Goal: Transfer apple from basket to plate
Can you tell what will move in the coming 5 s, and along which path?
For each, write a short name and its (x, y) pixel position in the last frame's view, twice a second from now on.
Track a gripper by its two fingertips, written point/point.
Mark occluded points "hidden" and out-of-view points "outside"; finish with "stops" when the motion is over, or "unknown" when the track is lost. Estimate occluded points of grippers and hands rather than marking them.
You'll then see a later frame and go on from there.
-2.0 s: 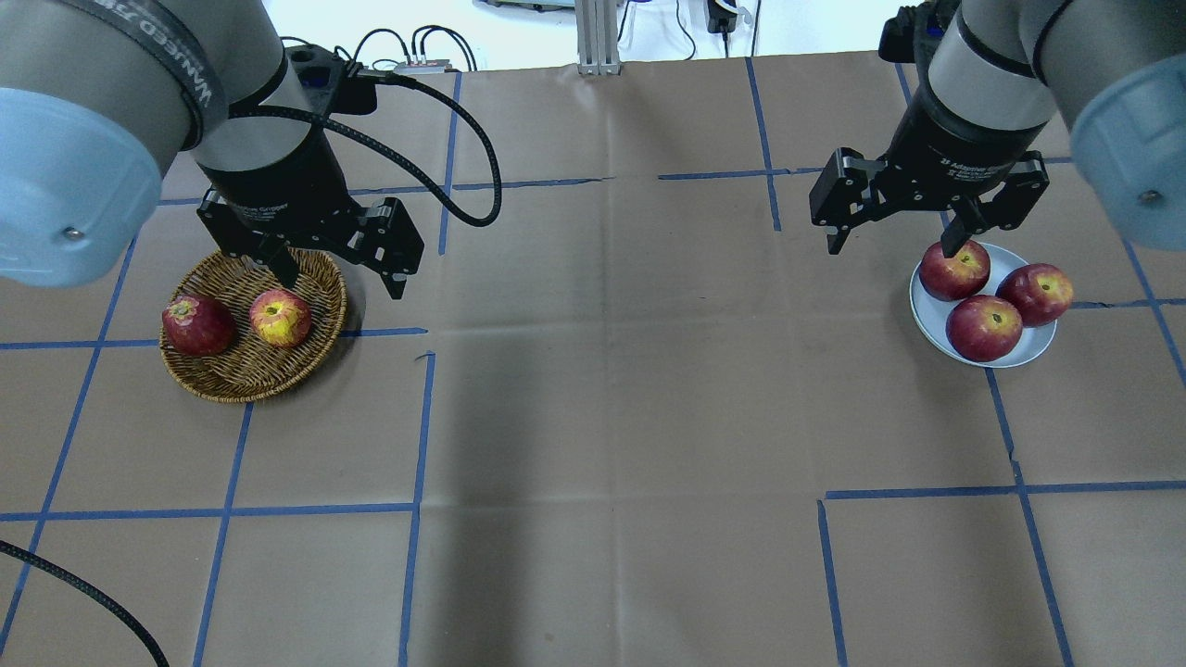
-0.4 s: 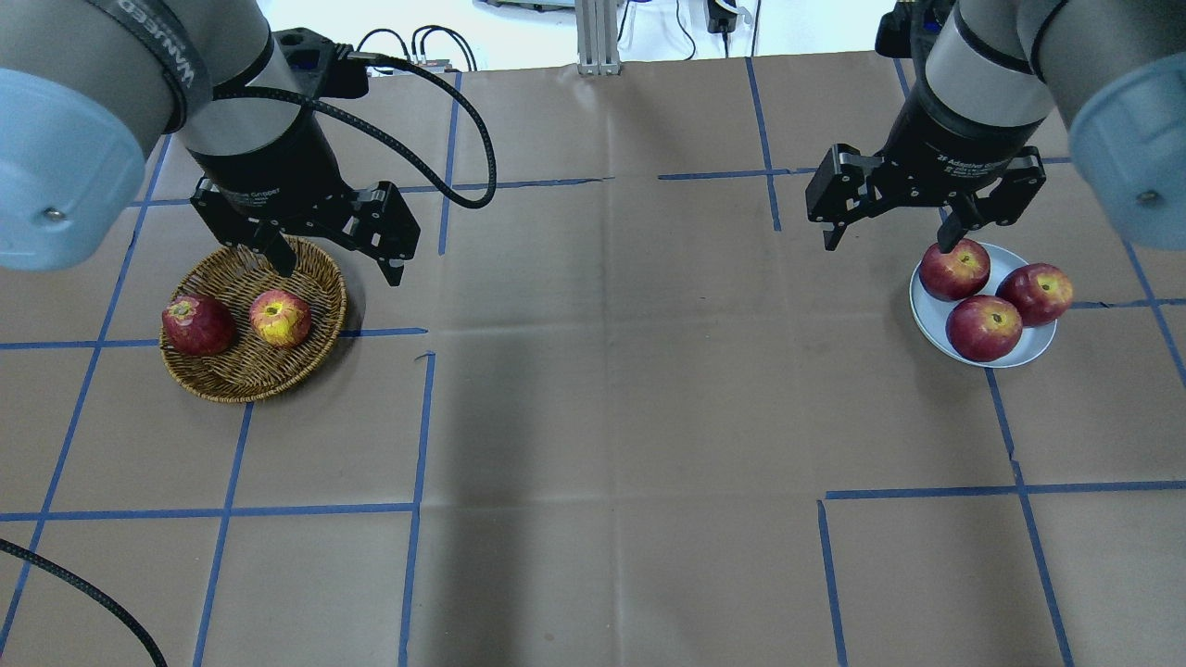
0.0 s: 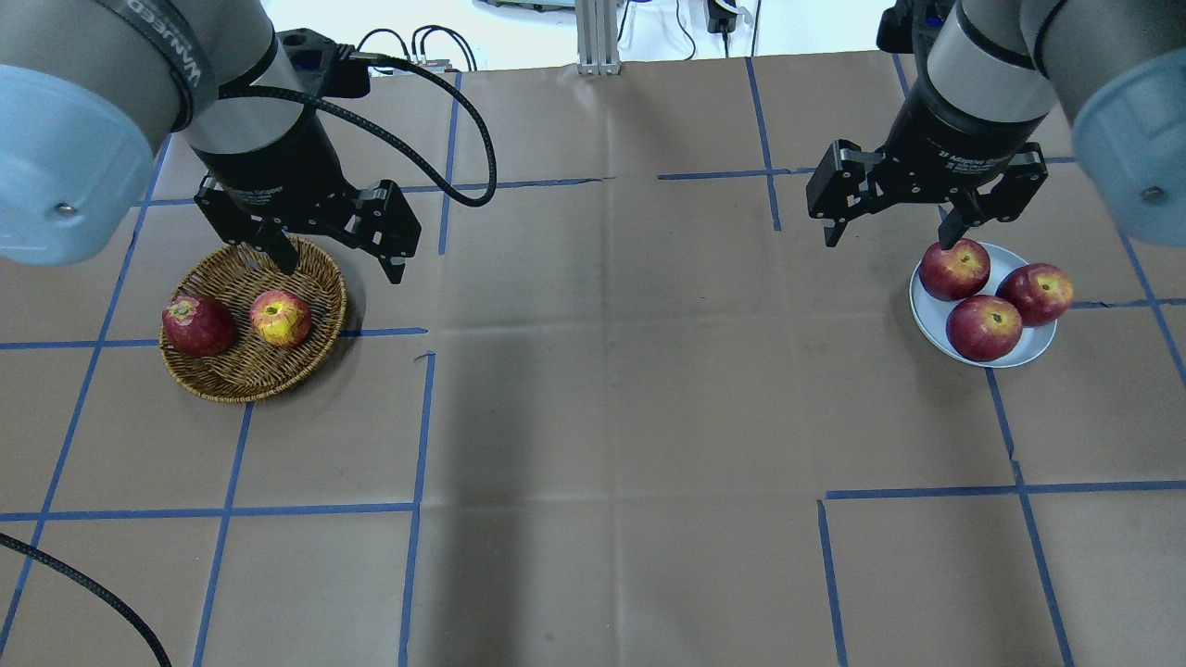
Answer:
red-yellow apple: (280, 317) (280, 317) (280, 317) (280, 317) (280, 317) (280, 317) (280, 317) (283, 317) (278, 297) (335, 260) (492, 251)
robot's left gripper: (300, 250)/(396, 256) (299, 238)/(389, 246) (230, 249)/(306, 262) (221, 234)/(281, 255) (230, 272)/(284, 292) (247, 299)/(299, 317) (258, 318)/(309, 334) (264, 319)/(306, 333) (265, 297)/(296, 306) (338, 246)/(375, 251) (478, 254)/(517, 254)

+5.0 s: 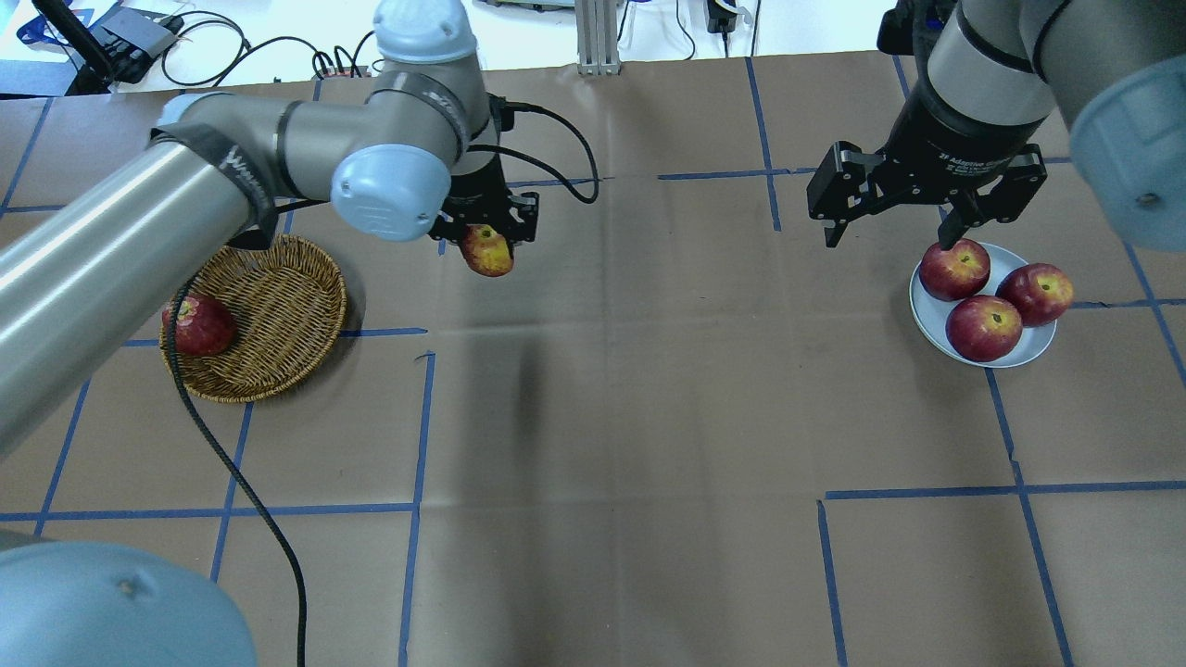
red-yellow apple: (486, 248) (560, 278) (612, 298) stops
robot's left gripper: (467, 252)/(506, 252) (576, 286)/(614, 284) (588, 305)/(624, 304) (589, 303)/(625, 302) (585, 308)/(627, 307) (580, 293)/(644, 290) (510, 229)/(585, 229) (332, 173)/(421, 183) (262, 186)/(356, 197) (261, 235)/(356, 245) (274, 252)/(367, 260)
robot's right gripper: (834, 237)/(938, 240) (835, 237)/(939, 240) (835, 238)/(939, 240) (834, 238)/(938, 240) (834, 238)/(938, 240) (834, 238)/(938, 240) (834, 238)/(938, 240) (836, 228)/(941, 230) (824, 223)/(927, 225) (697, 217)/(784, 219) (602, 245)/(675, 249)

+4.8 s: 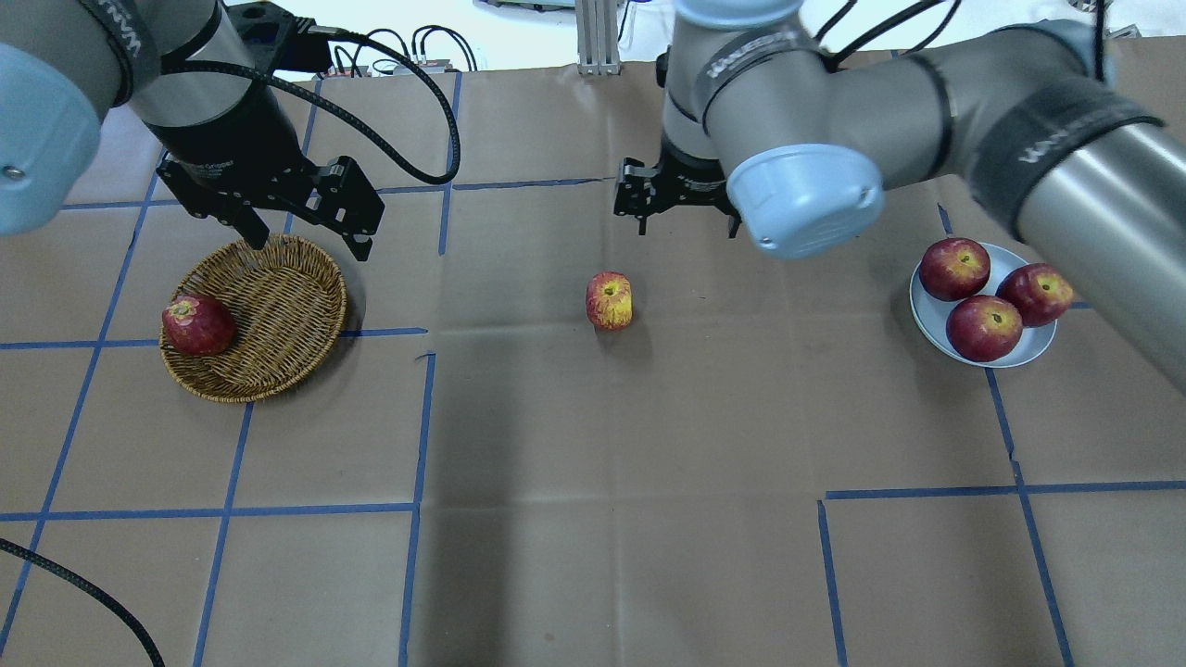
red-yellow apple: (610, 302) (610, 302) (610, 302) (614, 296) (649, 260) (888, 222) (1040, 239) (1049, 255) (1029, 265) (1019, 267) (1015, 268)
robot's right gripper: (620, 234)/(697, 237) (592, 263)/(660, 268) (577, 282)/(640, 285) (590, 297)/(637, 299) (637, 249)/(677, 251) (860, 220)/(905, 214) (1022, 243)/(1064, 231) (1015, 264)/(1054, 253) (1000, 265)/(1037, 255) (996, 265)/(1042, 252) (1003, 237)/(1072, 217)

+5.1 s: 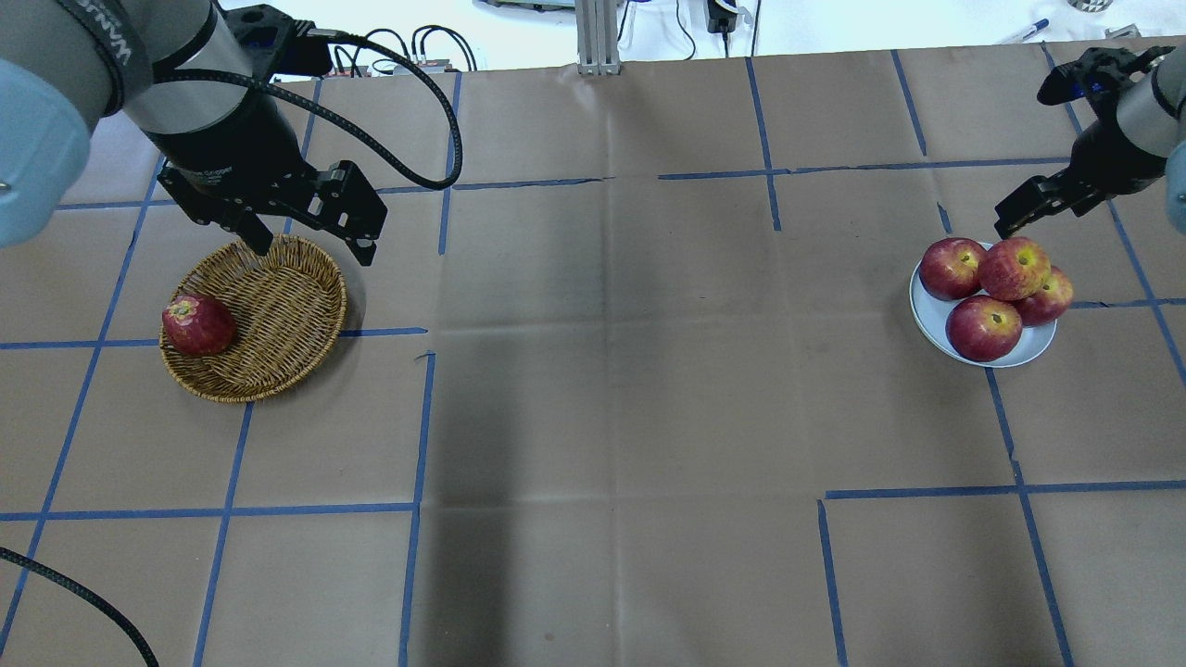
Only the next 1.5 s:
robot's right gripper: (1005, 228)/(1075, 207) (973, 214)/(1059, 199) (880, 242)/(981, 234) (856, 256)/(960, 250)

